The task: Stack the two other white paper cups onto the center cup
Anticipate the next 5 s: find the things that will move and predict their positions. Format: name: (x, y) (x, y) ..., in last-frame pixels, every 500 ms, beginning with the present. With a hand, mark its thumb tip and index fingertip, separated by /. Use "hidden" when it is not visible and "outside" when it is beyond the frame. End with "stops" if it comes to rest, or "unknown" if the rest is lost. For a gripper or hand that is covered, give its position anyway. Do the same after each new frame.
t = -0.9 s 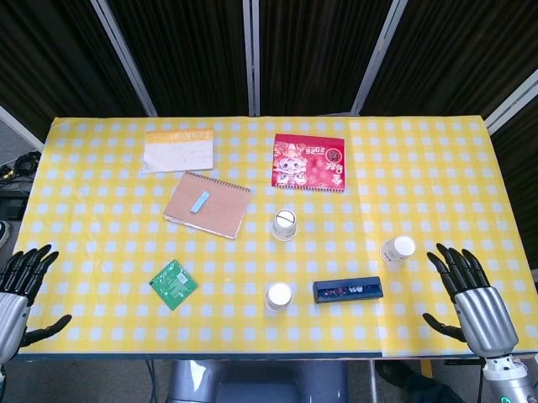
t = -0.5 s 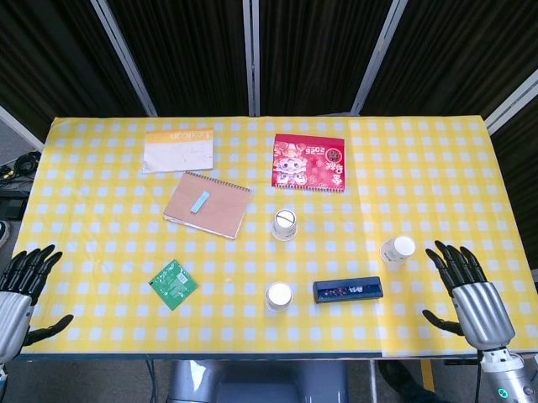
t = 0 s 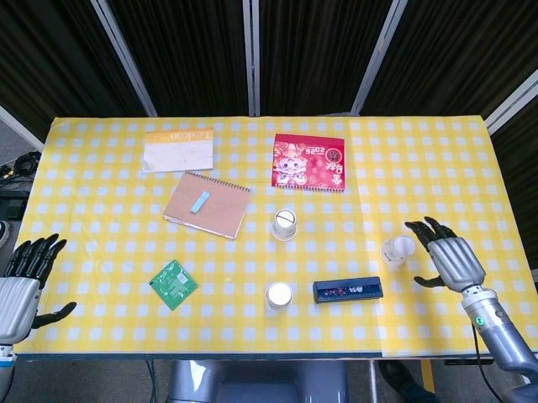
white paper cup: (398, 249) (398, 249) (393, 246) (372, 230) (324, 212) (296, 215) (287, 221) stops
left robot hand: (77, 303)/(66, 240) (80, 303)/(72, 239) (80, 302)/(72, 239) (79, 300)/(70, 237) (78, 298)/(69, 234) (77, 297)/(68, 233) (75, 295)/(65, 232) (76, 297)/(67, 233) (106, 294)/(104, 231) (175, 304)/(202, 252) (237, 310)/(281, 272)
right robot hand: (414, 278)/(405, 223) (402, 269)/(393, 224) (400, 258)/(393, 225) (381, 239)/(375, 212) (333, 220)/(325, 192) (306, 222)/(297, 195) (298, 228)/(283, 189) (305, 233)/(282, 181) (373, 248)/(361, 191) (417, 285)/(417, 226) (430, 292)/(434, 232)

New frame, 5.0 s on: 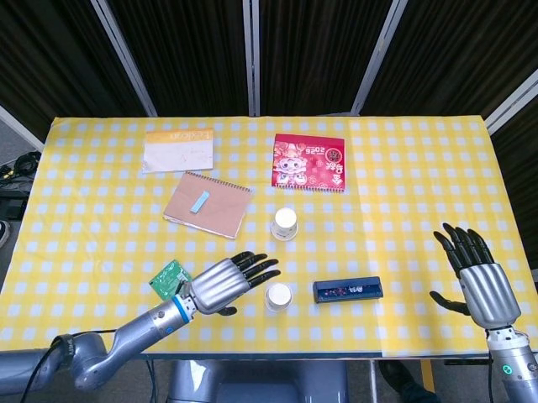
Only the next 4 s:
white paper cup: (278, 296) (278, 296) (278, 290) (276, 242) (270, 215) (280, 216) (285, 216) (285, 219) (285, 221)
left robot hand: (237, 310)/(281, 272) (268, 306)/(308, 281) (268, 296)/(299, 275) (264, 250)/(289, 220) (263, 224)/(278, 190) (274, 225)/(287, 191) (278, 223)/(293, 187) (270, 219)/(290, 172) (265, 217)/(288, 162)
right robot hand: (430, 292)/(434, 232) (434, 290)/(440, 228) (436, 287)/(444, 226) (435, 286)/(444, 225) (436, 286)/(444, 225) (440, 283)/(449, 222) stops

